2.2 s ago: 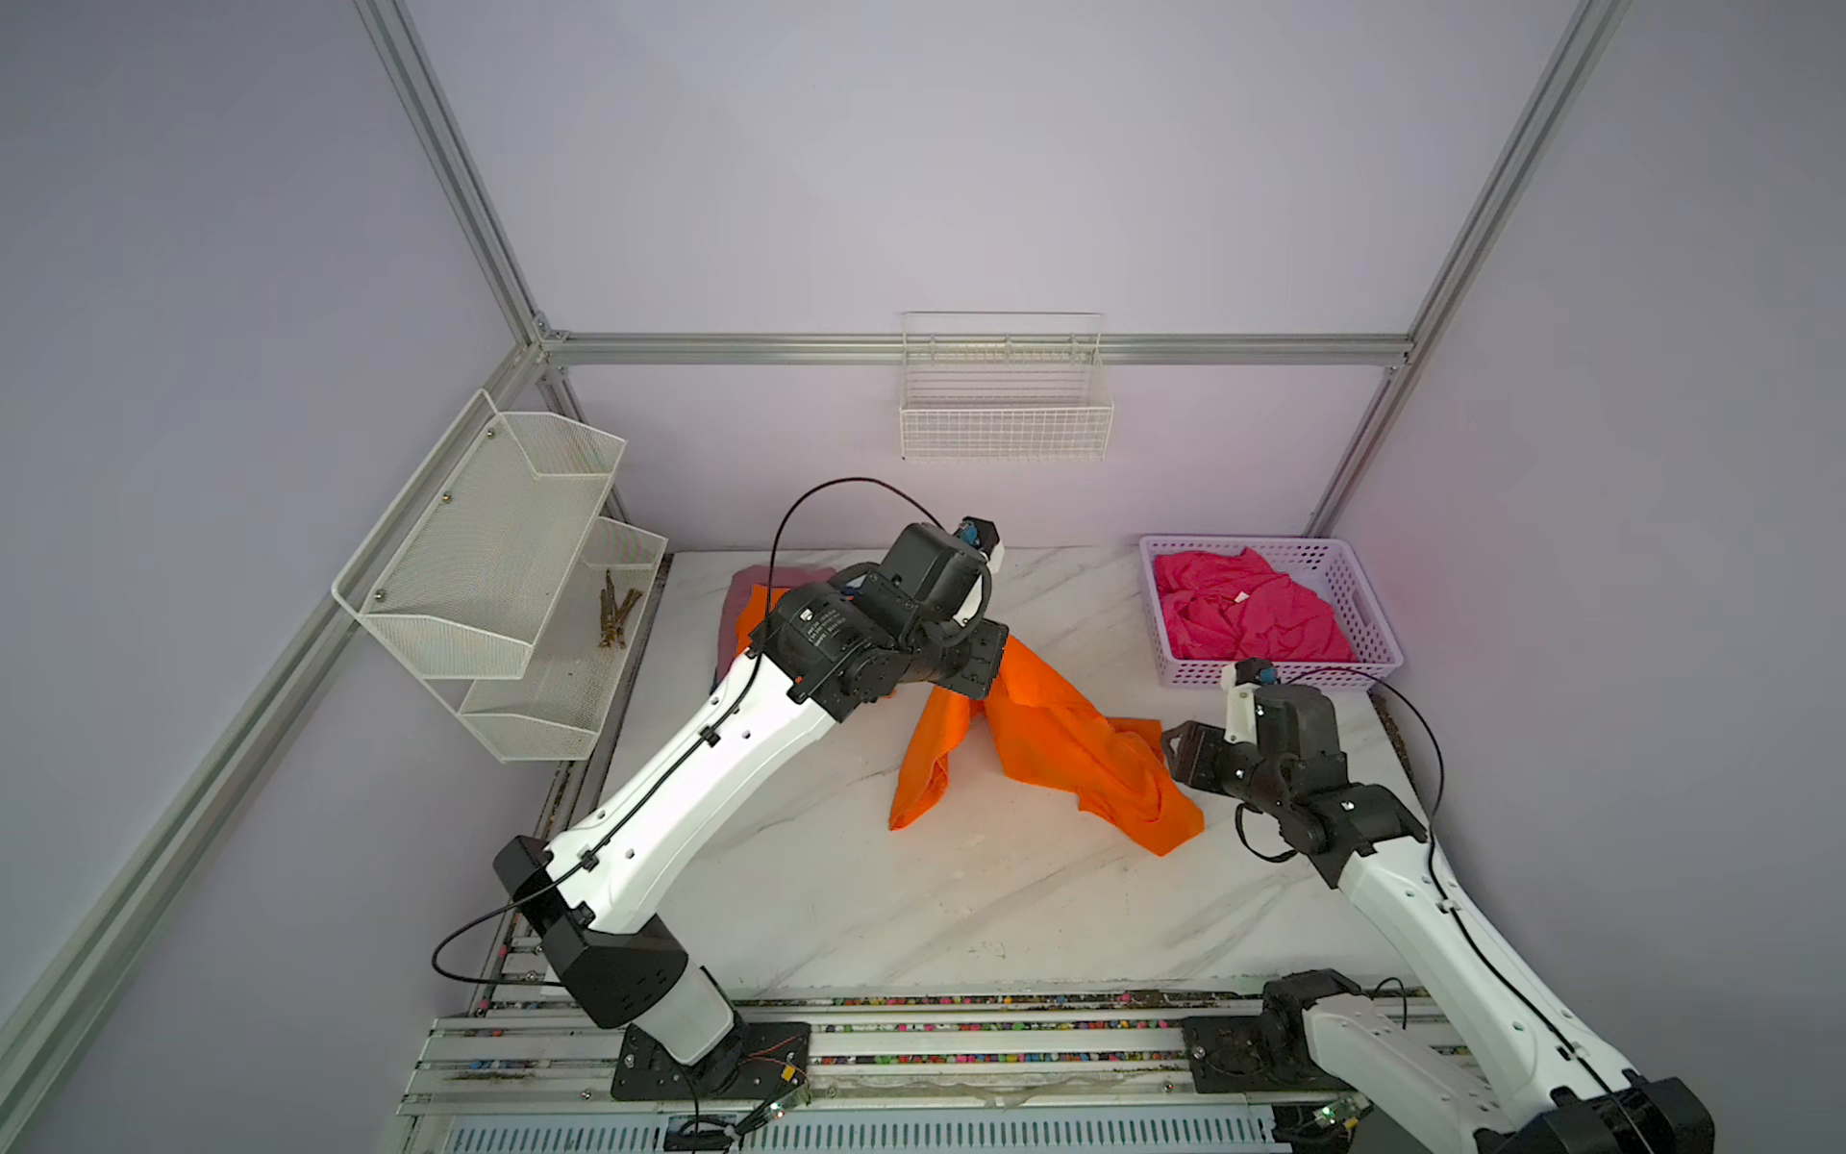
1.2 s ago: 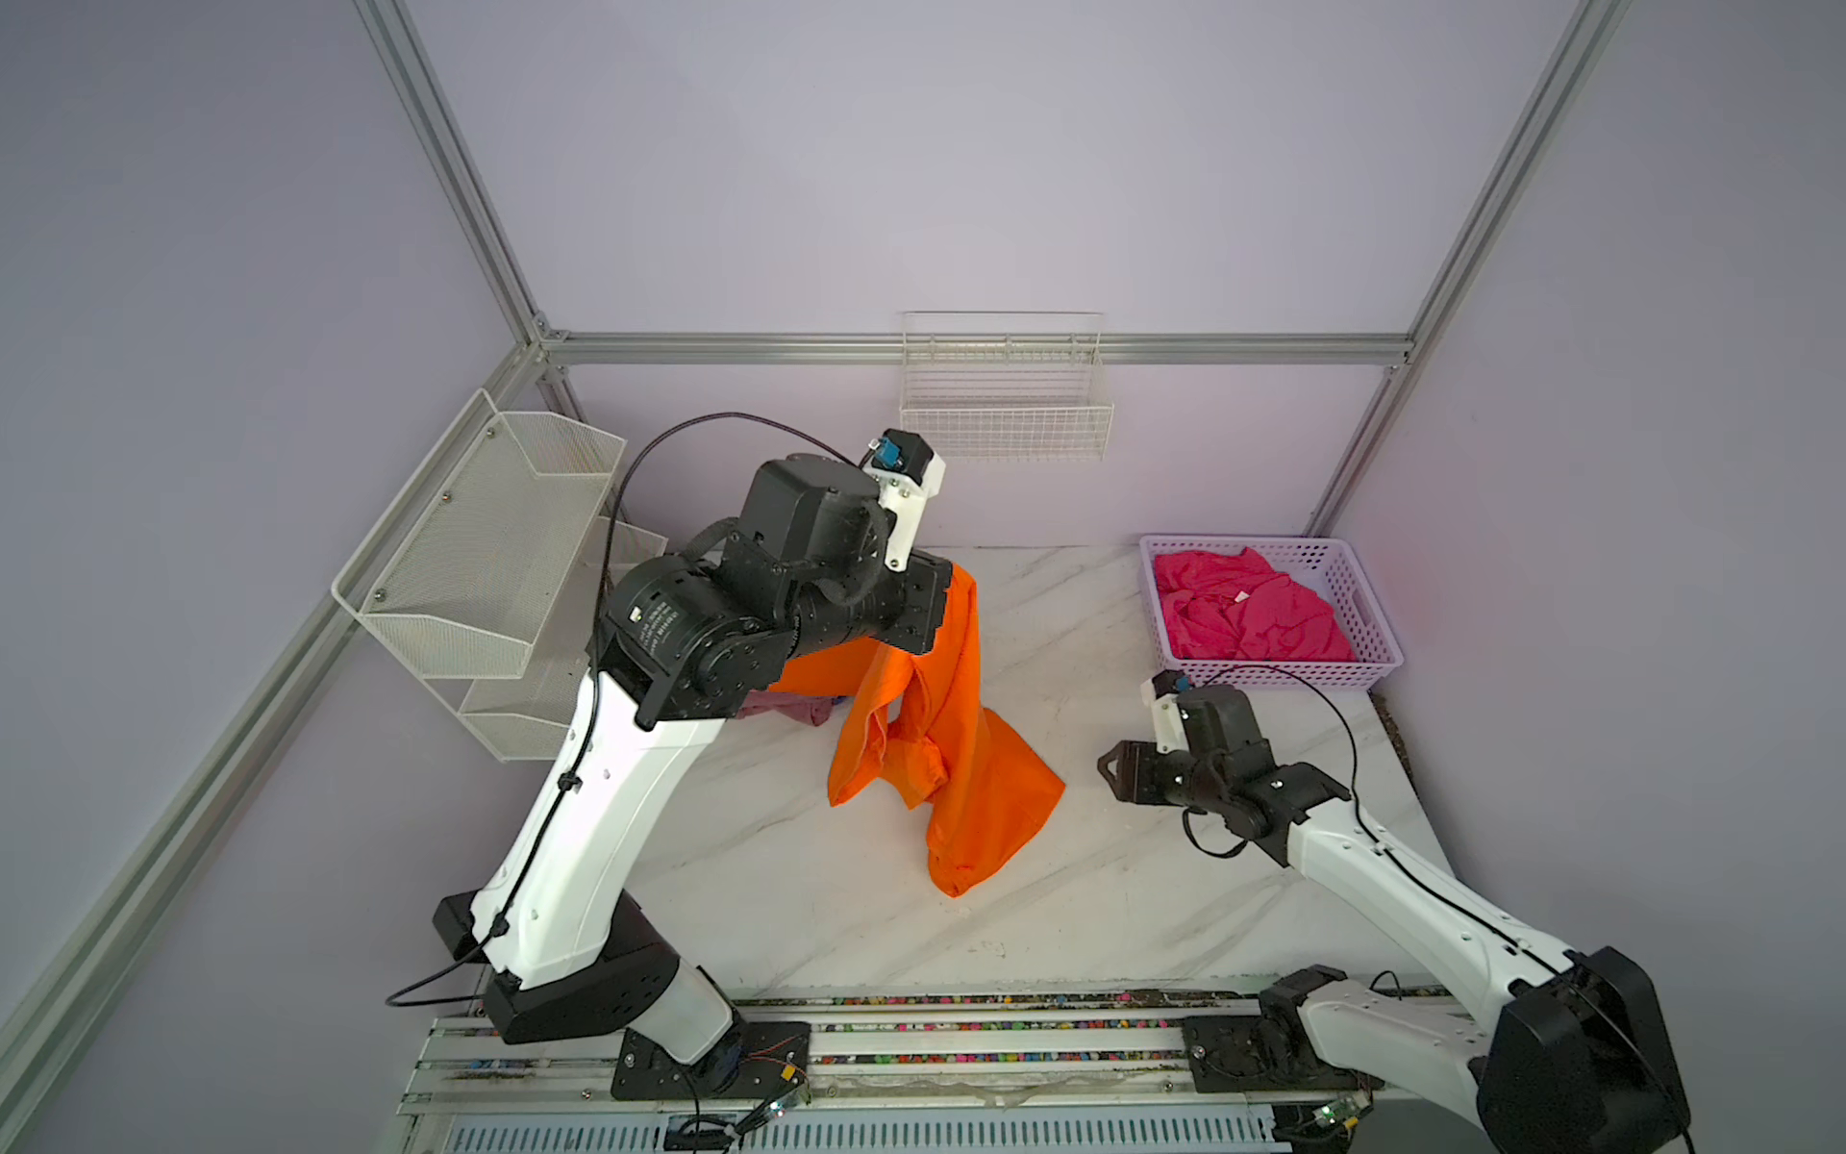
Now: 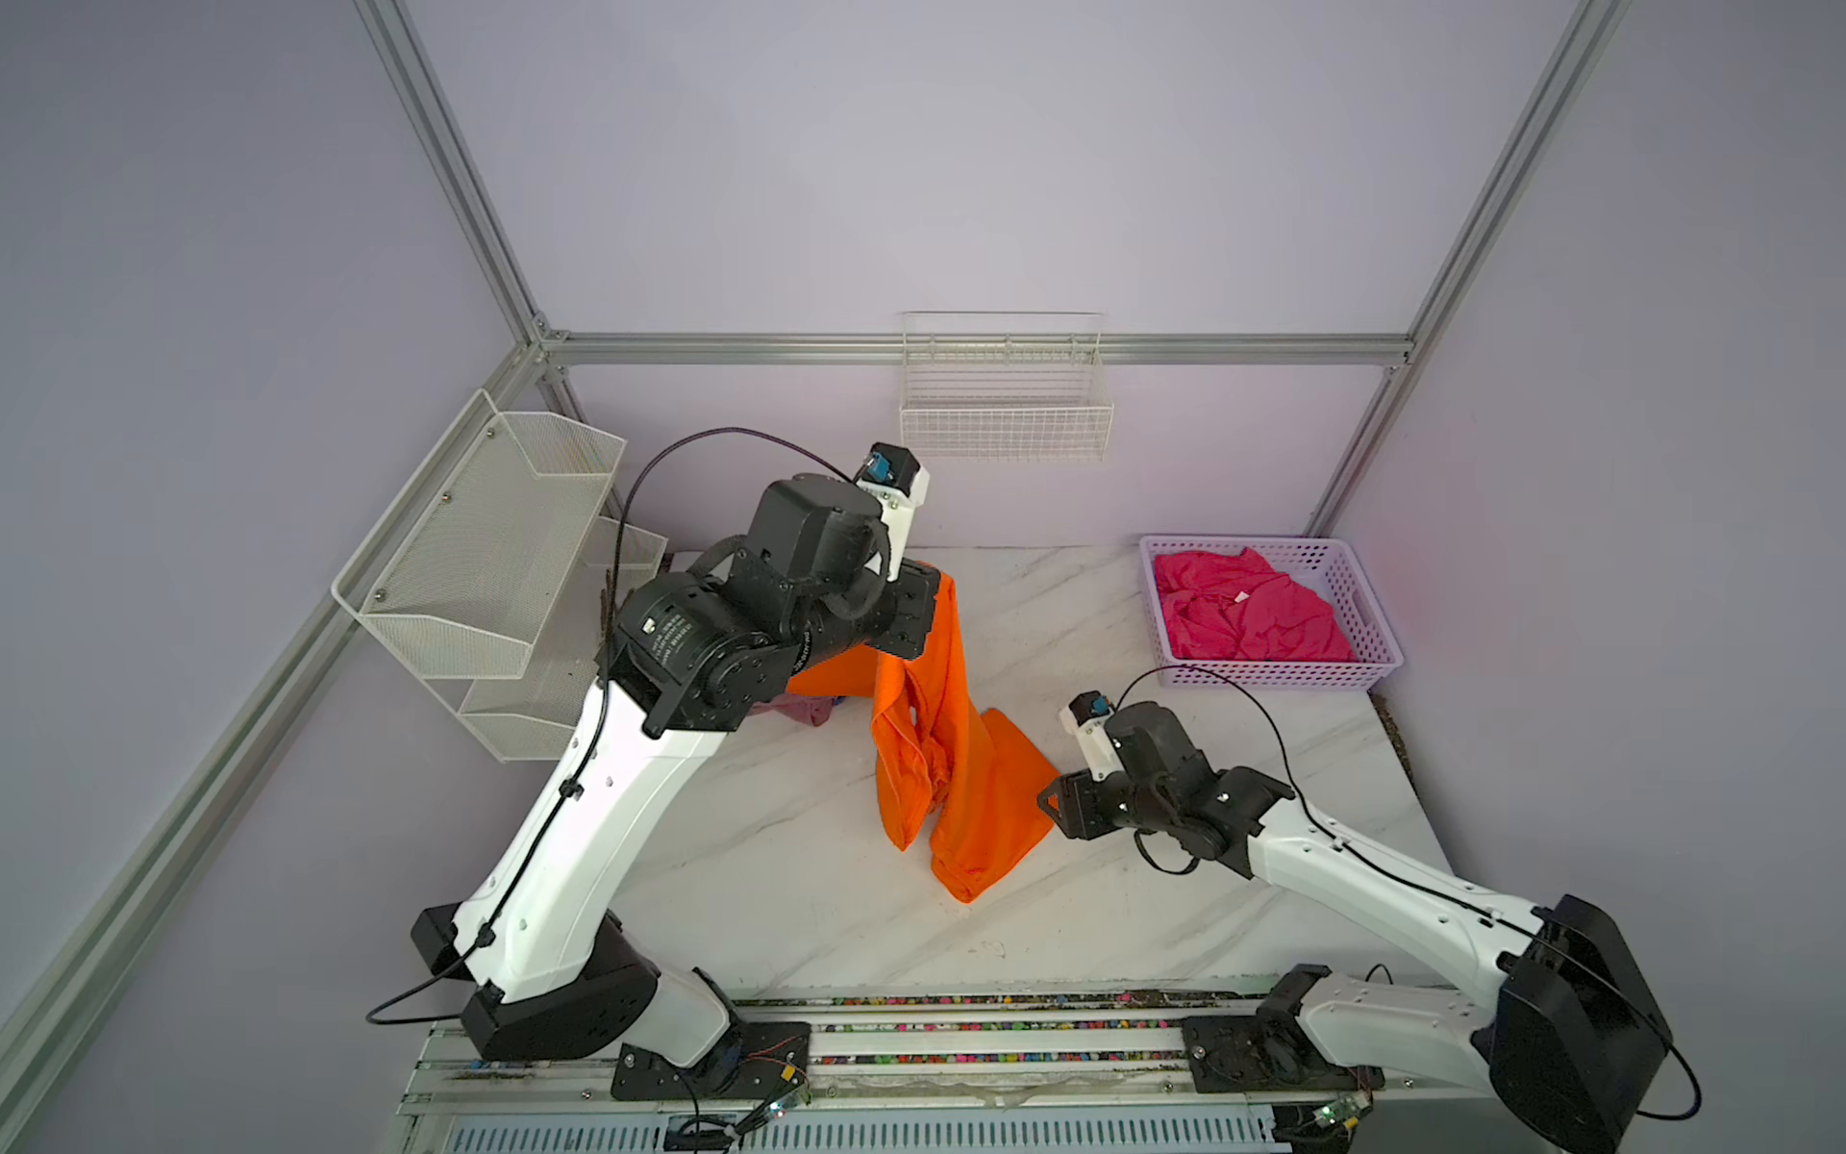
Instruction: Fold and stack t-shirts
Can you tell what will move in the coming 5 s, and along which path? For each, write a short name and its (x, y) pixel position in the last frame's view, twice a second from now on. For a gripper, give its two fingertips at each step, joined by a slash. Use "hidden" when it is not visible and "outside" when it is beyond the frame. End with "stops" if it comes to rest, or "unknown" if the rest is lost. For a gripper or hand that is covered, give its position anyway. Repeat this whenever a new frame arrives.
loose orange t-shirt: (949, 744) (943, 747) (939, 757) (934, 767) (932, 765) (930, 758) (925, 756) (926, 759) (931, 774) stops
robot's left gripper: (925, 580)/(926, 580) (917, 581)/(918, 582) (898, 597)/(899, 597) (898, 621)/(899, 622) (883, 620)/(884, 621) (873, 637)/(874, 637) (872, 672)/(873, 672) (889, 688)/(890, 688) (881, 695)/(910, 703) (843, 741)/(871, 747) (862, 827)/(879, 830)
robot's right gripper: (1037, 802)/(1069, 791) (1002, 840)/(1033, 818) (988, 830)/(1019, 808) (962, 879)/(989, 853) (962, 889)/(970, 882) (998, 852)/(1000, 852) (1063, 764)/(1065, 764) (1021, 749)/(1060, 743) (1015, 779)/(1053, 770) (997, 787)/(1033, 776) (986, 784)/(1022, 772)

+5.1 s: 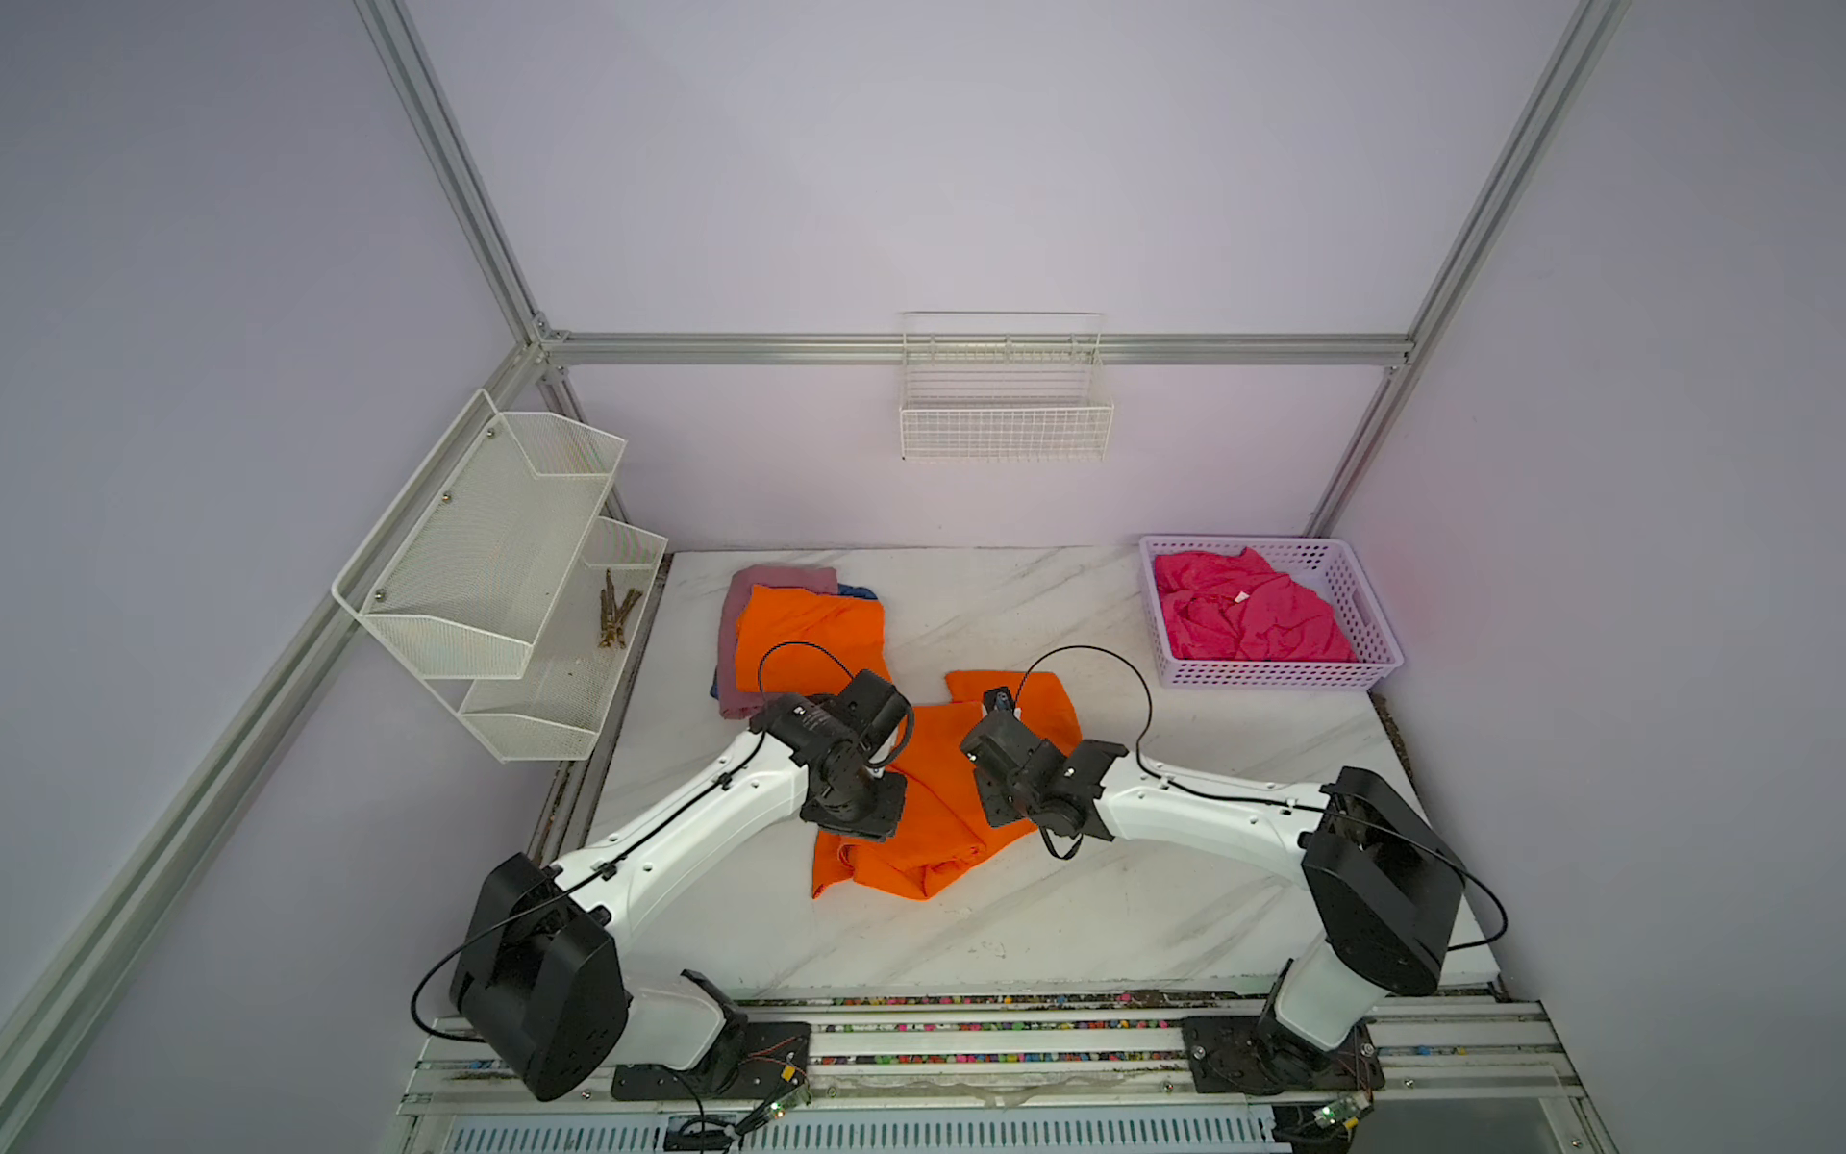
loose orange t-shirt: (940, 785) (944, 785) (948, 785) (949, 787) (951, 790) (987, 814) stops
robot's left gripper: (866, 823)/(888, 827) (863, 847)/(893, 852) (868, 851)/(904, 860) (891, 855)/(912, 861) (915, 859)/(916, 859) (954, 888)/(970, 895) (925, 870)/(946, 878) (913, 855)/(933, 861) (920, 853)/(940, 859) (916, 851)/(937, 857) (891, 839)/(918, 846)
robot's right gripper: (986, 784)/(1021, 773) (1002, 775)/(1039, 765) (1038, 743)/(1077, 737) (1022, 766)/(1054, 759) (1020, 784)/(1052, 778) (1017, 743)/(1051, 735) (1041, 656)/(1075, 652) (1030, 653)/(1064, 648) (1024, 670)/(1055, 665) (1021, 681)/(1045, 677) (1038, 687)/(1039, 687)

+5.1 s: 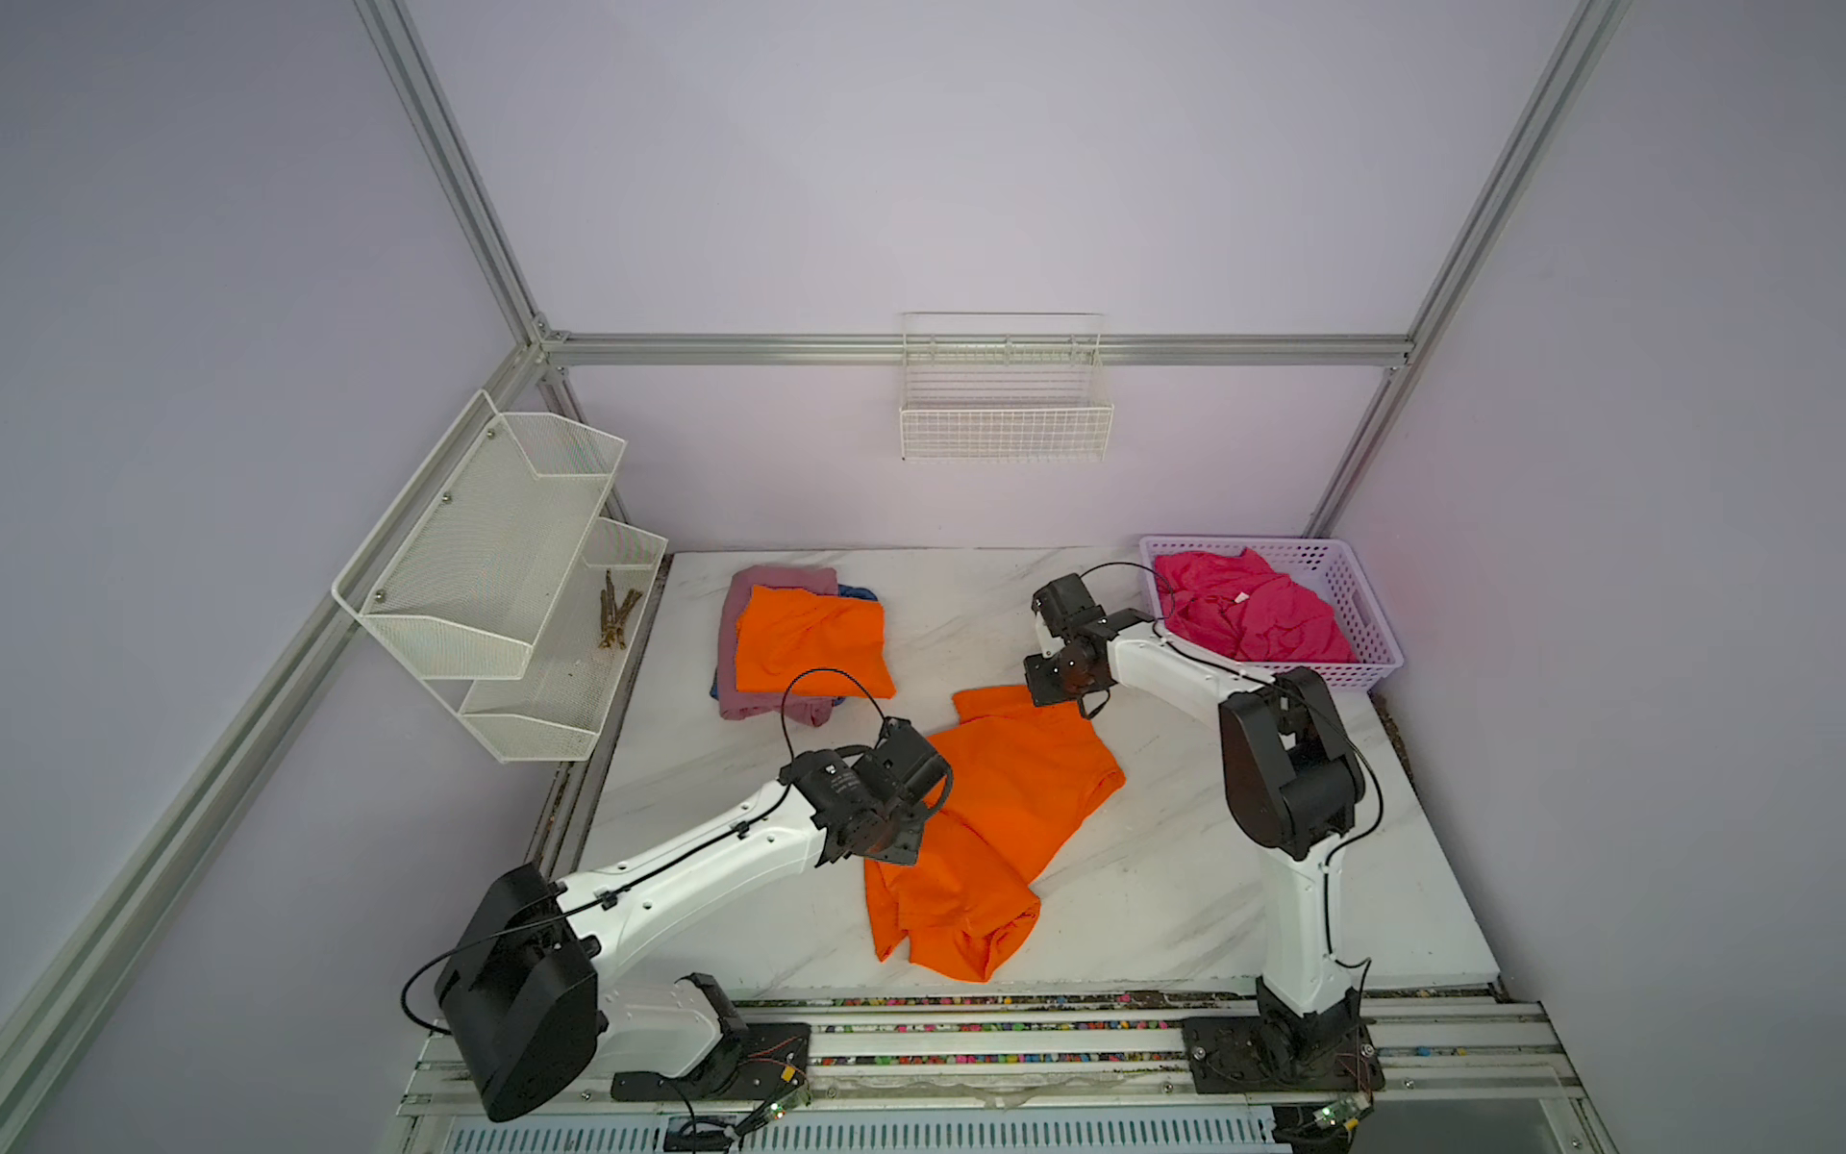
loose orange t-shirt: (992, 822) (1010, 808) (1035, 762) (1073, 692) (1091, 665) (1087, 681) (1100, 629) (1116, 643) stops
robot's left gripper: (872, 826)/(900, 832) (853, 790)/(881, 793) (913, 755)/(936, 758) (915, 701)/(937, 704) (965, 620)/(983, 623) (960, 749)/(980, 754) (985, 729)/(1000, 735) (975, 671)/(976, 671) (1001, 703)/(1021, 708) (999, 702)/(1027, 710) (981, 688)/(1010, 694)
robot's right gripper: (1043, 686)/(1045, 686) (1085, 652)/(1087, 652) (1116, 579)/(1118, 579) (1142, 511)/(1144, 511) (1162, 475)/(1164, 475) (1148, 507)/(1151, 507) (1169, 399)/(1171, 399) (1155, 466)/(1157, 466) (1181, 472)/(1183, 471) (1192, 471)/(1194, 471) (1198, 471)/(1200, 471)

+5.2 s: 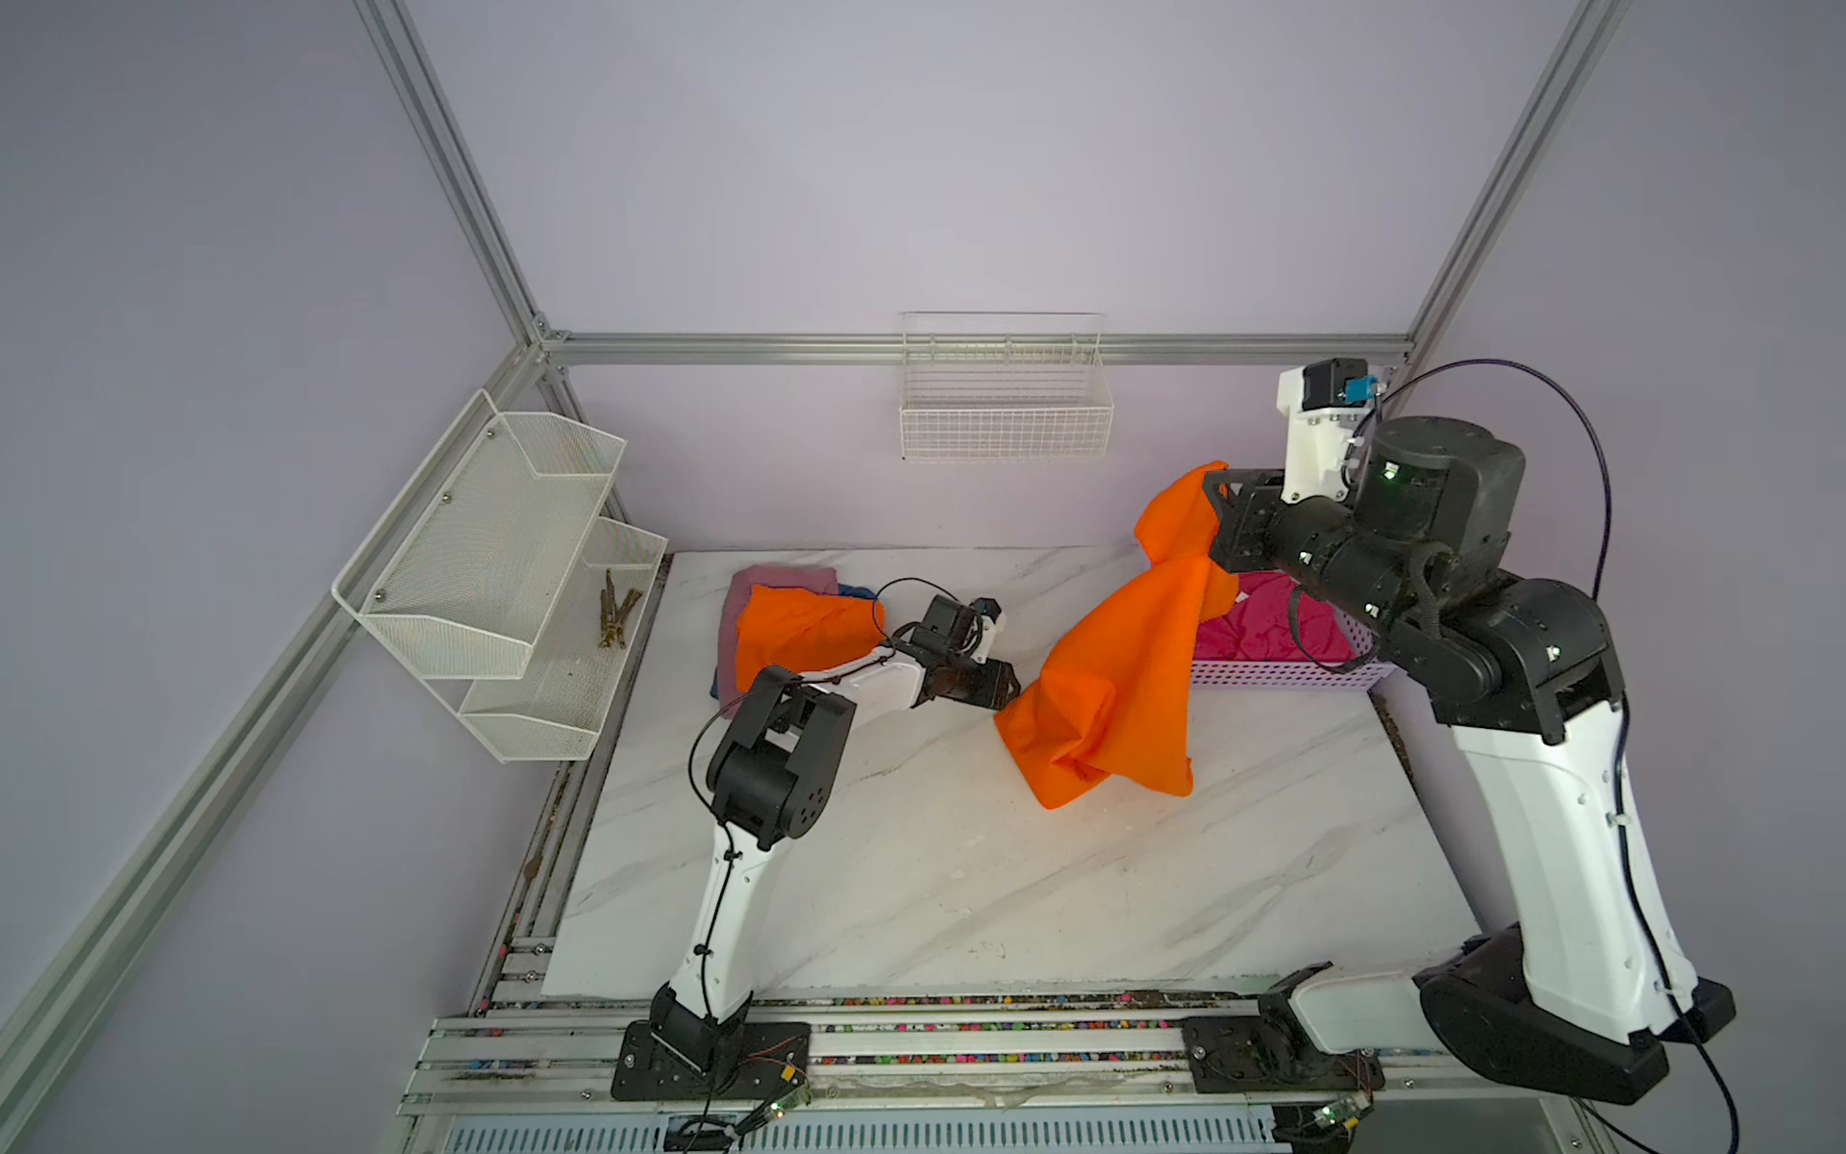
loose orange t-shirt: (1125, 658) (1131, 664) (1129, 668) (1128, 669) (1128, 669) (1100, 672) (1066, 676) (1034, 681) (1001, 687) (1003, 708) (1018, 653)
robot's left gripper: (994, 685)/(1021, 690) (1009, 697)/(1033, 702) (1010, 703)/(1033, 709) (1015, 710)/(1038, 716) (1025, 710)/(1042, 714) (1012, 717)/(1012, 717) (880, 530)/(880, 530) (809, 530)/(809, 530) (778, 600)/(779, 600) (800, 644)/(801, 644) (837, 535)/(837, 535)
robot's right gripper: (1207, 478)/(1209, 478) (1209, 483)/(1211, 483) (1205, 488)/(1207, 488) (1205, 488)/(1207, 488) (1204, 489)/(1206, 489) (1196, 513)/(1199, 513) (1191, 522)/(1193, 522) (1207, 478)/(1210, 477) (1213, 527)/(1215, 527) (1229, 551)/(1231, 551) (1149, 433)/(1151, 434)

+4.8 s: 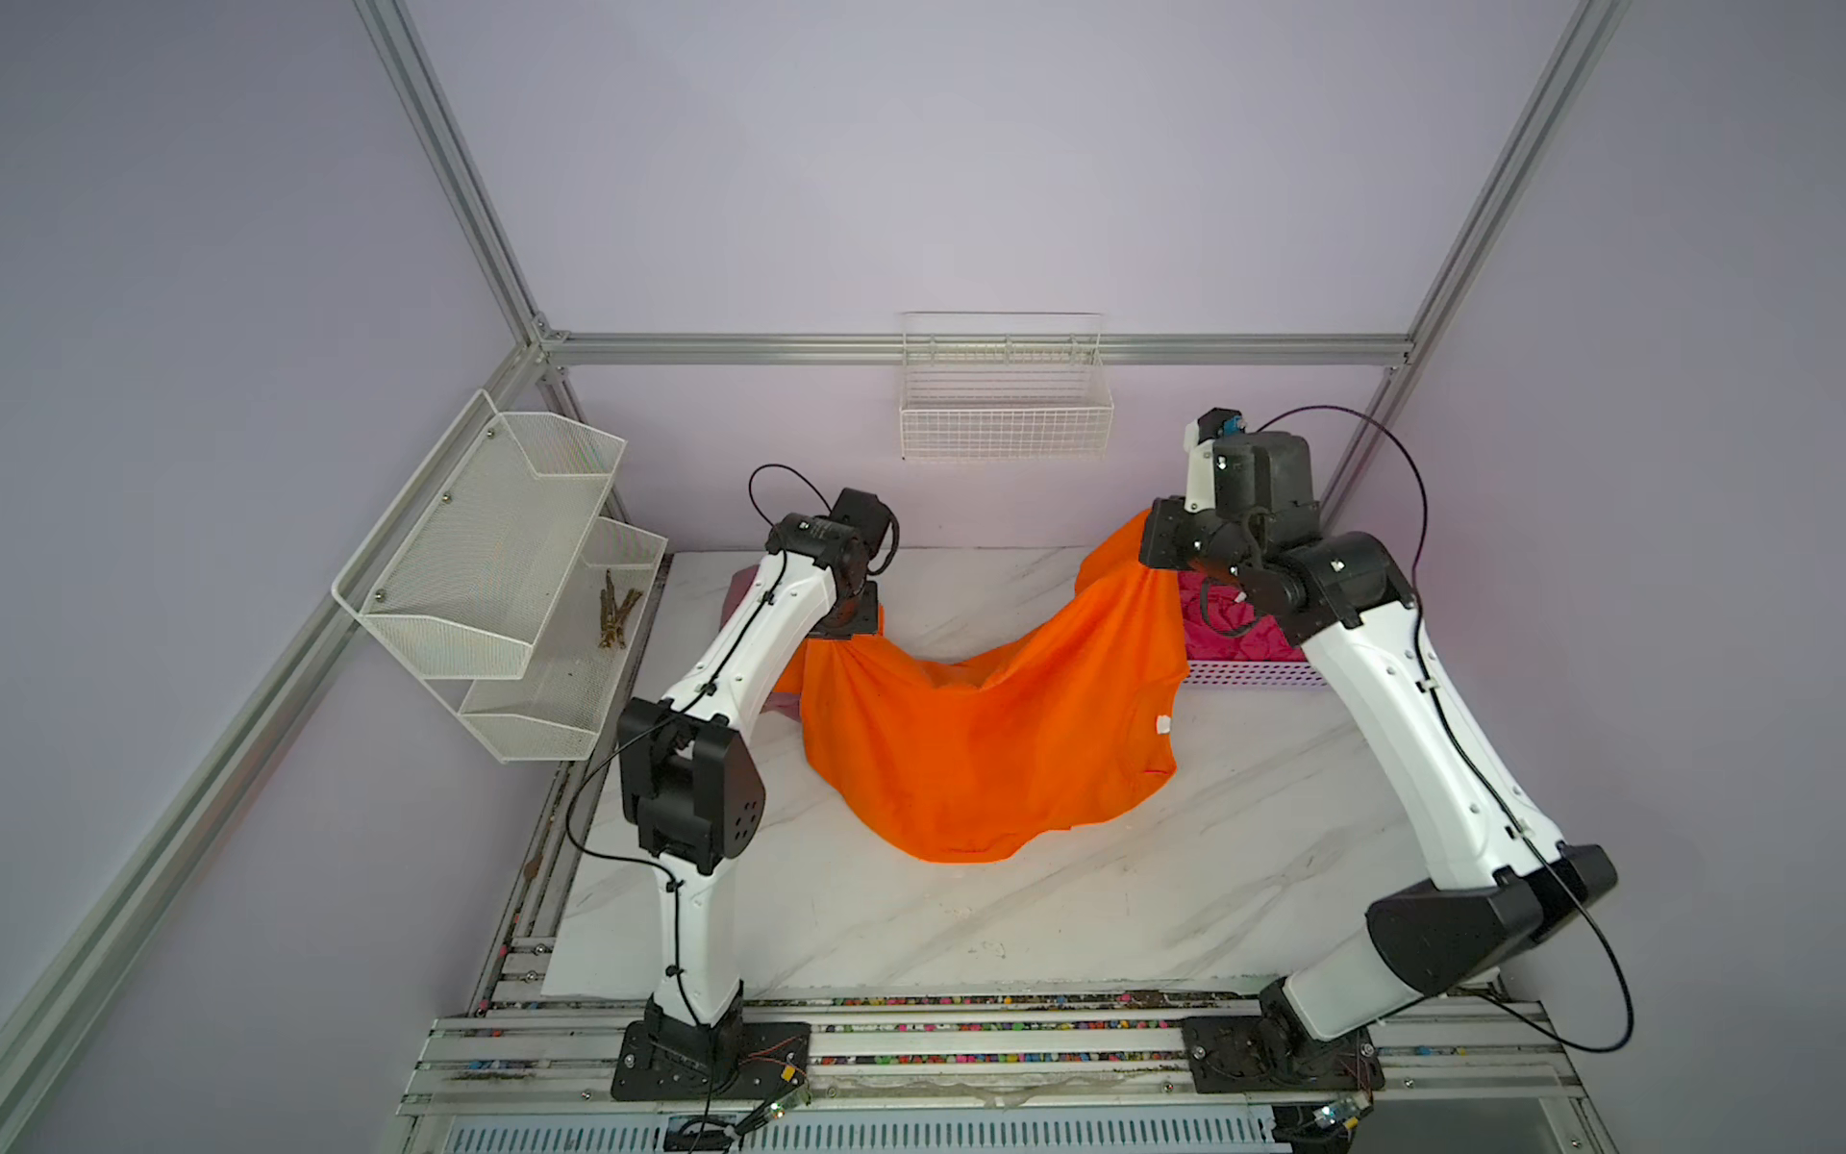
loose orange t-shirt: (1004, 721) (1038, 551) (1024, 822) (1044, 848) (1044, 848) (1044, 848) (1044, 848) (1044, 848) (1043, 843) (1040, 836) (1026, 814)
robot's left gripper: (832, 626)/(833, 626) (836, 523)/(837, 523) (826, 809)/(861, 808) (862, 770)/(908, 773) (880, 777)/(914, 780) (886, 783)/(919, 786) (901, 789)/(931, 793) (933, 800)/(949, 803) (963, 796)/(964, 796) (960, 791)/(960, 791) (945, 732)/(946, 732)
robot's right gripper: (1153, 516)/(1155, 516) (1192, 441)/(1194, 441) (1184, 732)/(1220, 735) (1134, 701)/(1172, 703) (1084, 692)/(1119, 693) (1033, 649)/(1066, 648) (1031, 670)/(1052, 668) (1037, 682)/(1037, 682) (1040, 685)/(1040, 685) stops

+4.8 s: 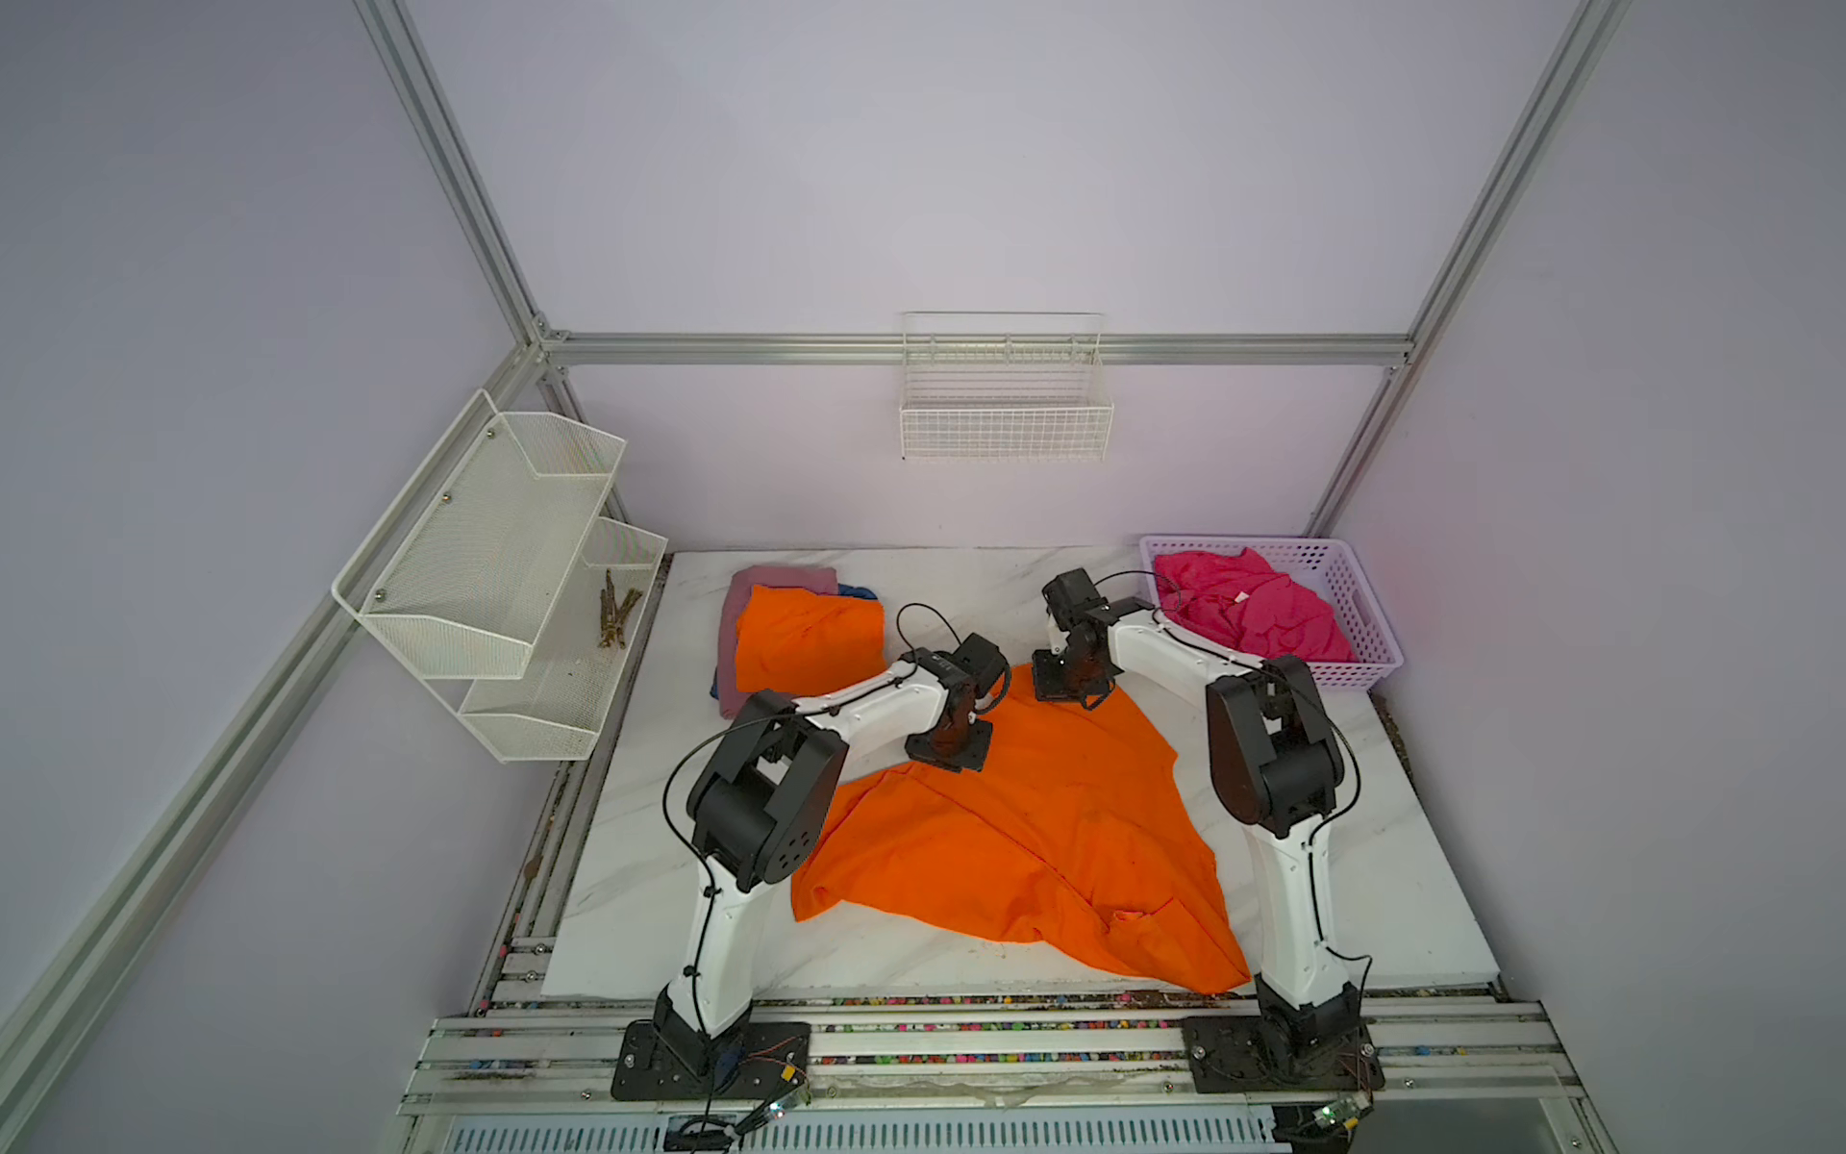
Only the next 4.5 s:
loose orange t-shirt: (1038, 831) (1005, 788) (998, 779) (994, 783) stops
robot's left gripper: (954, 761)/(954, 761) (932, 694)/(932, 694) (937, 715)/(937, 716) (932, 707)/(932, 707) (828, 739)/(848, 743) (858, 711)/(877, 716) (868, 703)/(889, 709) (876, 703)/(899, 710) (888, 711)/(888, 711) (870, 712)/(876, 713)
robot's right gripper: (1046, 694)/(1046, 694) (1045, 694)/(1045, 694) (1033, 660)/(1054, 661) (1033, 672)/(1064, 669) (1051, 739)/(1083, 731) (1044, 753)/(1075, 744) (1038, 752)/(1068, 744) (1036, 751)/(1066, 743) (1036, 751)/(1065, 743) (1023, 760)/(1051, 752)

